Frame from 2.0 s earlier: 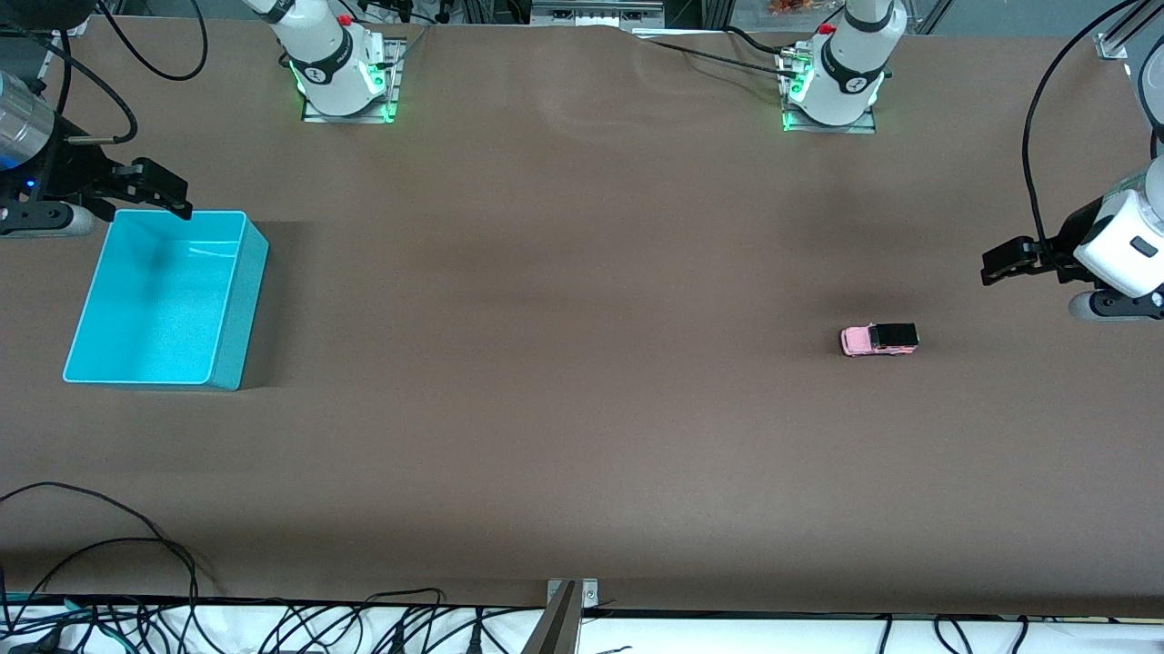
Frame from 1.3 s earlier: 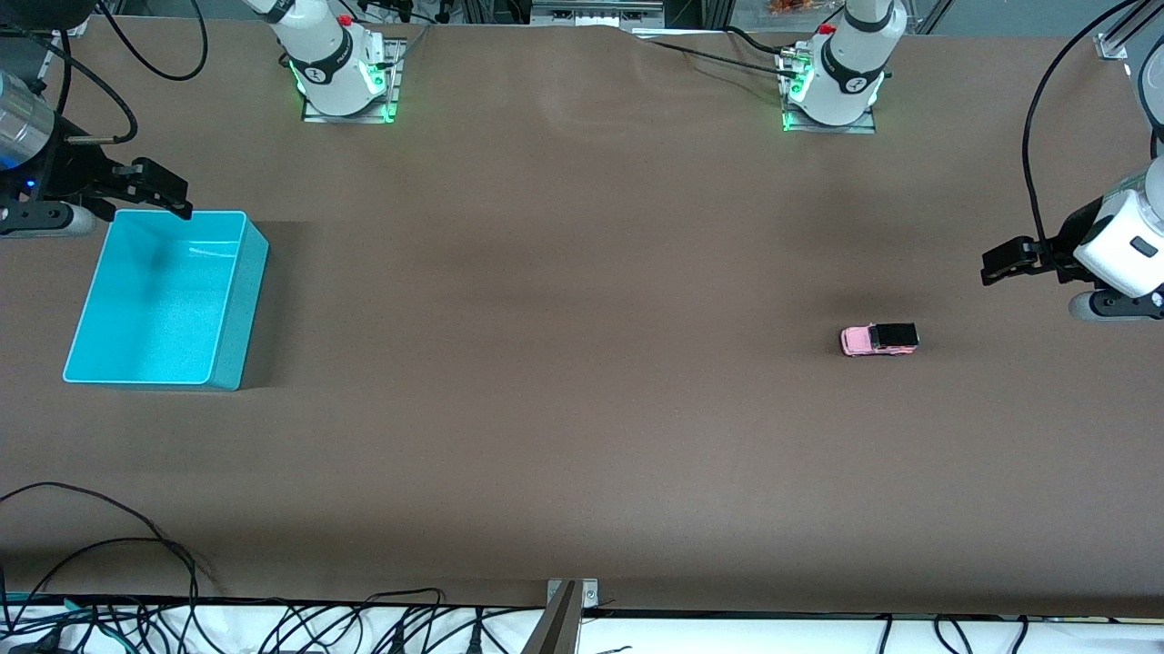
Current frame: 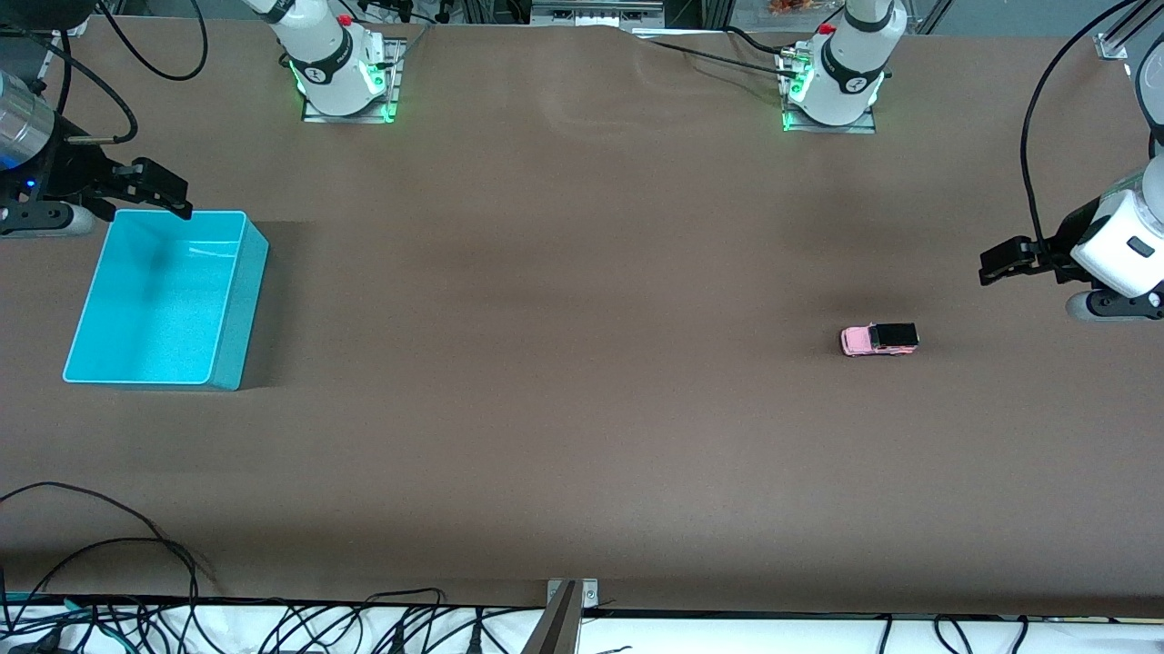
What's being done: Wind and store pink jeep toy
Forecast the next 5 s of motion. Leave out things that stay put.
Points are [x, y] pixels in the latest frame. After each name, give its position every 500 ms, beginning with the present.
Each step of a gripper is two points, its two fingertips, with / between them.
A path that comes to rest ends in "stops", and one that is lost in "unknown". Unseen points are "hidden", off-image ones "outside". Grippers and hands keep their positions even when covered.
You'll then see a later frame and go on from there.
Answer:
pink toy jeep: [878, 340] [878, 340] [878, 340] [878, 340] [878, 340] [878, 340] [878, 340] [878, 340] [878, 339] [873, 339] [848, 341]
robot's left gripper: [985, 277]/[1055, 276] [984, 277]/[1054, 276] [982, 279]/[1052, 274] [976, 304]/[1027, 267] [954, 348]/[971, 295] [926, 360]/[922, 309] [909, 357]/[901, 309] [899, 358]/[891, 312] [884, 353]/[879, 323] [885, 354]/[880, 329] [855, 355]/[851, 330]

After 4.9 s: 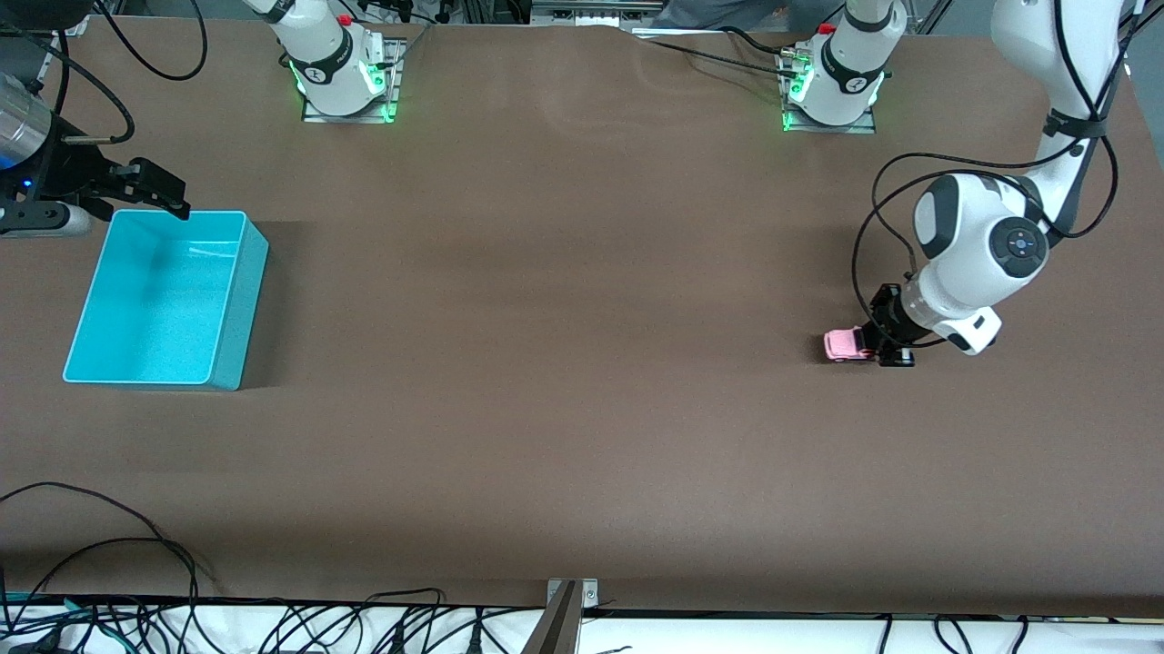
pink toy jeep: [860, 343] [798, 332] [771, 328] [765, 331] [787, 333] [832, 339] [886, 345] [910, 347] [880, 346] [799, 341] [665, 332]
robot's left gripper: [869, 357]/[865, 332] [804, 344]/[800, 319] [771, 340]/[768, 315] [766, 342]/[764, 318] [784, 344]/[781, 320] [828, 351]/[826, 326] [897, 360]/[894, 335] [919, 364]/[917, 334] [939, 381]/[935, 334] [976, 384]/[978, 331] [1022, 381]/[1051, 330]

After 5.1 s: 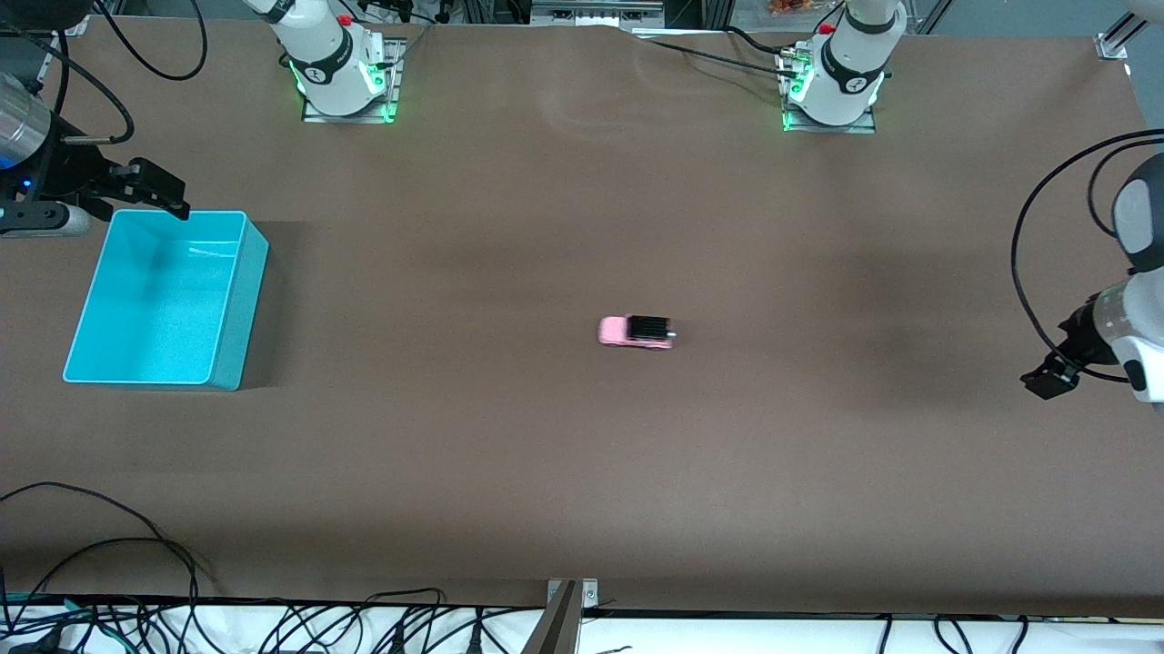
pink toy jeep: [637, 331] [453, 318] [335, 307] [285, 302] stops
robot's left gripper: [1028, 380]/[1063, 331] [1041, 363]/[1102, 334] [1049, 345]/[1125, 346] [1054, 341]/[1133, 346] [1071, 332]/[1154, 337] [1078, 316]/[1160, 322] [1058, 319]/[1135, 324] [1064, 320]/[1141, 324] [1061, 322]/[1136, 327] [1062, 322]/[1137, 326] [1076, 322]/[1153, 324]
robot's right gripper: [115, 216]/[183, 213] [115, 216]/[183, 213] [114, 216]/[183, 213] [114, 216]/[183, 214] [115, 217]/[184, 214] [122, 222]/[191, 217] [125, 222]/[195, 218] [136, 220]/[204, 221] [139, 224]/[206, 226] [151, 230]/[217, 232] [194, 259]/[254, 260]

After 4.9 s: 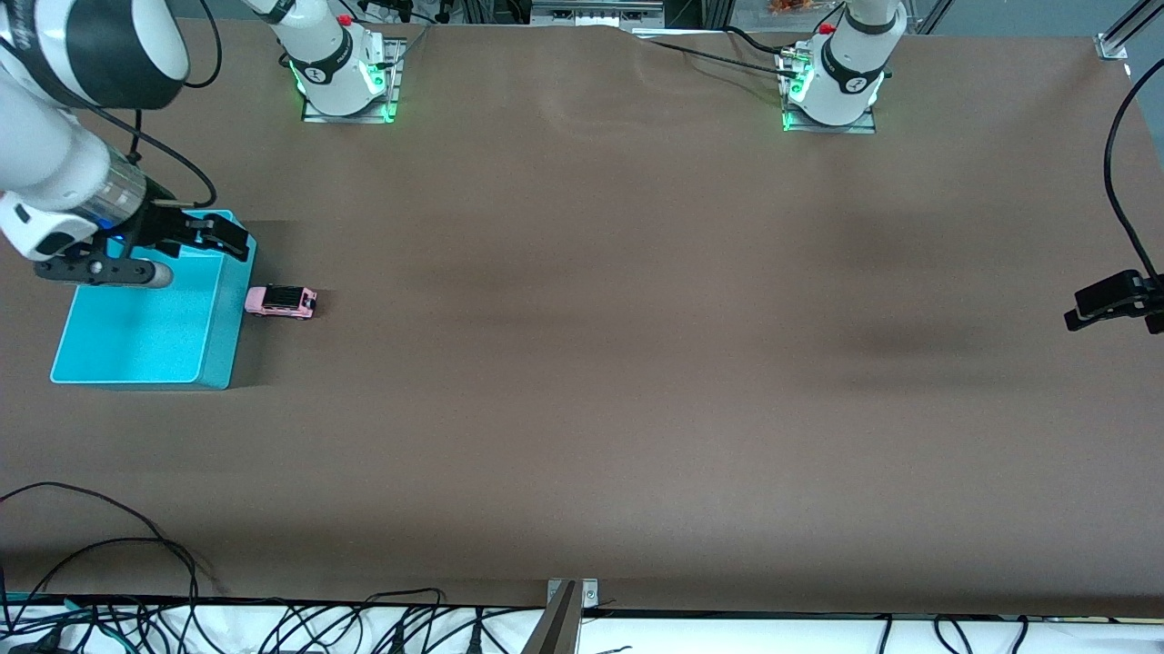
pink toy jeep: [282, 302] [282, 302] [282, 302] [282, 302] [282, 302] [282, 302] [282, 302] [282, 303] [277, 306] [262, 307] [252, 302]
robot's left gripper: [1072, 322]/[1147, 325] [1081, 320]/[1158, 323] [1081, 321]/[1157, 324] [1082, 322]/[1158, 324] [1095, 321]/outside [1093, 322]/outside [1073, 324]/[1154, 327] [1051, 325]/[1128, 329] [1042, 328]/[1120, 333] stops
robot's right gripper: [185, 256]/[246, 258] [220, 264]/[277, 266] [253, 279]/[305, 280] [266, 282]/[316, 284] [250, 289]/[291, 305] [266, 288]/[289, 322] [285, 287]/[291, 328] [294, 290]/[296, 327] [291, 304]/[291, 326] [274, 305]/[274, 327] [264, 297]/[264, 320]

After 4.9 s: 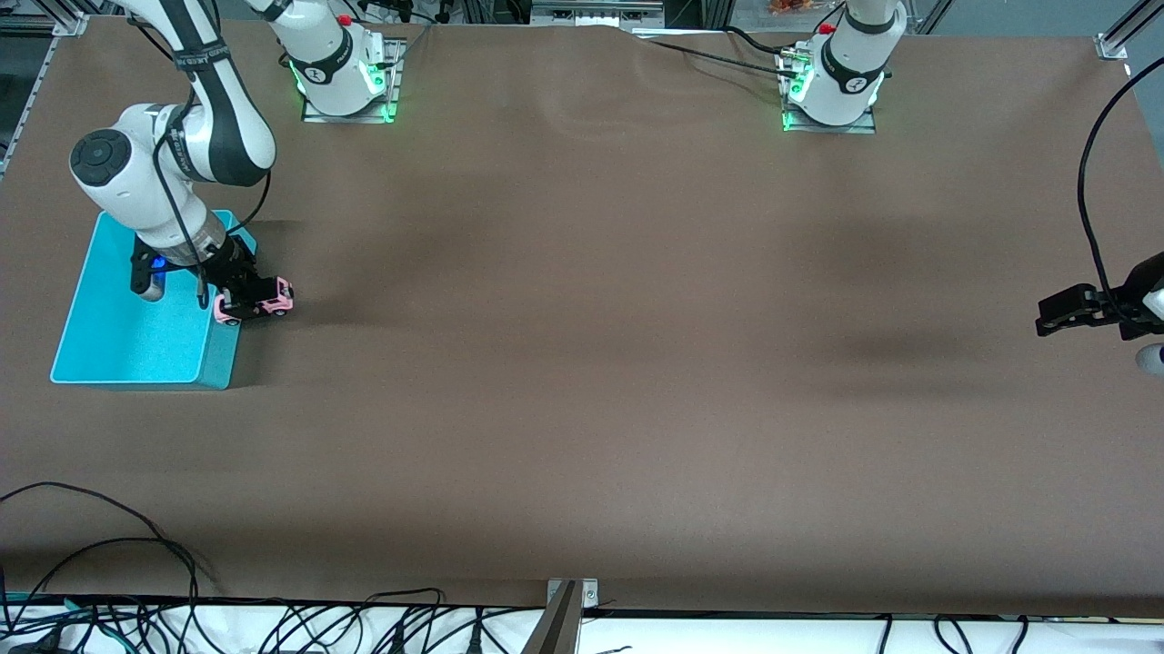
pink toy jeep: [253, 302] [251, 301] [244, 299] [216, 290] [169, 269] [148, 259] stops
robot's left gripper: [1042, 328]/[1120, 332] [1024, 327]/[1101, 331] [1026, 328]/[1103, 330] [1025, 328]/[1100, 331] [1032, 328]/[1106, 330] [1071, 317]/[1147, 312] [1064, 292]/[1139, 286] [1032, 276]/[1106, 272] [1041, 270]/[1115, 265] [1034, 222]/[1112, 219] [1014, 227]/[1087, 225]
robot's right gripper: [267, 297]/[267, 320] [267, 298]/[267, 321] [257, 291]/[262, 314] [218, 281]/[230, 301] [171, 265]/[190, 278] [146, 254]/[167, 264] [154, 259]/[177, 269] [154, 258]/[176, 268] [151, 256]/[183, 269] [133, 249]/[176, 265] [118, 227]/[170, 240]

